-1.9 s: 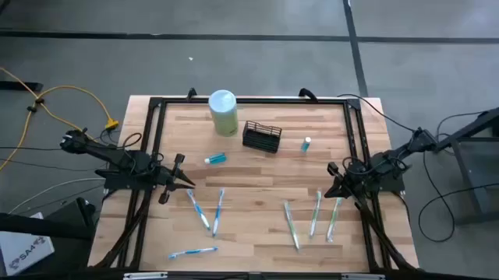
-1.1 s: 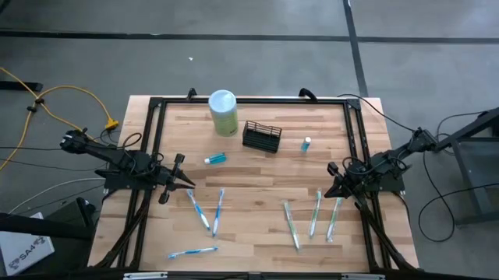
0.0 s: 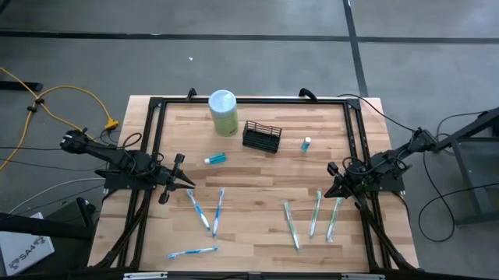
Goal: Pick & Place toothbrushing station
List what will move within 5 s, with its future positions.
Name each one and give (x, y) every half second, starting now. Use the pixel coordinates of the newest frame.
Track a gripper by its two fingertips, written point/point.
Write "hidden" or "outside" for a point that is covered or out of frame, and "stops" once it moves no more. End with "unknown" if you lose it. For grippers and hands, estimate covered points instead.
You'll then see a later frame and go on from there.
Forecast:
robot's left gripper: (195, 187)/(194, 189) (195, 187)/(194, 189) (195, 186)/(194, 188) (195, 185)/(194, 187) (196, 183)/(195, 185) (197, 174)/(197, 176) (198, 167)/(197, 169) (217, 159)/(217, 162) (212, 161)/(213, 163) (207, 165)/(208, 167) (207, 165)/(208, 167)
robot's right gripper: (324, 197)/(324, 197) (324, 197)/(324, 197) (324, 197)/(324, 197) (324, 197)/(324, 197) (325, 196)/(325, 196) (325, 193)/(325, 193) (324, 172)/(324, 172) (313, 162)/(313, 162) (299, 161)/(299, 161) stops

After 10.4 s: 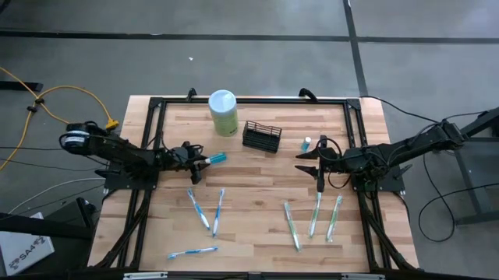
teal bottle with white cap: (216, 159) (217, 158) (218, 158) (219, 157) (221, 161) (224, 164) (227, 163) (231, 151) (242, 143) (251, 140) (258, 138)
robot's left gripper: (208, 159)/(210, 164) (210, 160)/(212, 166) (210, 161)/(212, 166) (210, 161)/(212, 165) (213, 163)/(214, 167) (218, 165)/(218, 170) (221, 161)/(221, 166) (224, 146)/(223, 151) (234, 138)/(233, 143) (245, 131)/(243, 135) (251, 126)/(248, 129)
robot's right gripper: (294, 166)/(295, 158) (294, 167)/(295, 159) (294, 167)/(295, 159) (294, 168)/(295, 159) (294, 167)/(295, 159) (294, 167)/(295, 159) (294, 167)/(295, 159) (294, 169)/(295, 161) (295, 171)/(295, 163) (296, 175)/(296, 167) (294, 178)/(294, 170)

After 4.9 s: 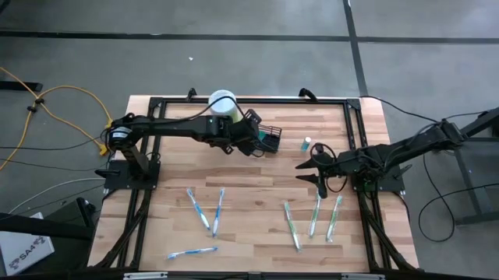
teal bottle with white cap: (257, 138) (260, 136) (265, 150) (270, 165) (275, 179) stops
robot's left gripper: (251, 126)/(247, 130) (254, 125)/(251, 128) (259, 139)/(255, 141) (265, 161)/(261, 162) (271, 171)/(267, 172) (271, 173)/(267, 174) (272, 174)/(268, 175) (272, 174)/(267, 175) (273, 174)/(268, 175) (272, 168)/(268, 171) (269, 167)/(263, 172)
robot's right gripper: (295, 177)/(294, 169) (291, 182)/(291, 174) (287, 178)/(287, 170) (285, 179)/(285, 171) (281, 184)/(281, 177) (276, 186)/(276, 178) (276, 187)/(276, 181) stops

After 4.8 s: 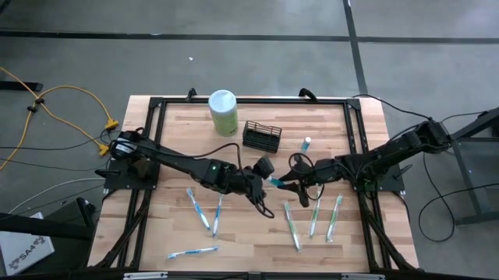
teal bottle with white cap: (276, 182) (276, 183) (274, 181) (272, 178) (273, 173) (275, 170) (276, 170) (275, 172) (275, 174) (273, 175) (272, 178)
robot's left gripper: (272, 167)/(266, 172) (267, 161)/(261, 167) (261, 160)/(257, 168) (261, 159)/(259, 169) (266, 158)/(264, 169) (265, 161)/(264, 174) (266, 156)/(264, 168) (266, 163)/(264, 175) (269, 166)/(267, 178) (272, 170)/(270, 181) (274, 172)/(272, 184)
robot's right gripper: (277, 188)/(276, 183) (277, 188)/(276, 184) (276, 188)/(276, 184) (274, 185)/(273, 180) (273, 177)/(273, 173) (274, 173)/(274, 169) (275, 174)/(275, 169) (274, 178)/(274, 173) (274, 179)/(274, 174) (274, 182)/(274, 178) (274, 185)/(274, 181)

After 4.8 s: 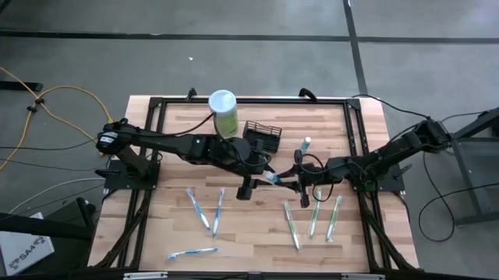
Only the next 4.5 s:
teal bottle with white cap: (272, 177) (272, 178) (272, 178) (272, 178) (272, 177) (272, 174) (271, 159) (269, 143) (265, 135) (263, 129)
robot's left gripper: (274, 172)/(272, 184) (274, 172)/(272, 184) (275, 173)/(273, 184) (275, 173)/(274, 181) (275, 175)/(274, 180) (275, 175)/(274, 180) (273, 168)/(272, 173) (270, 140)/(270, 145) (264, 129)/(264, 133) (263, 124)/(264, 128)
robot's right gripper: (274, 184)/(273, 180) (274, 185)/(274, 181) (274, 185)/(274, 180) (274, 185)/(274, 180) (274, 185)/(274, 180) (274, 185)/(273, 174) (274, 182)/(274, 168) (277, 183)/(279, 168) (281, 186)/(284, 172) (282, 187)/(285, 173)

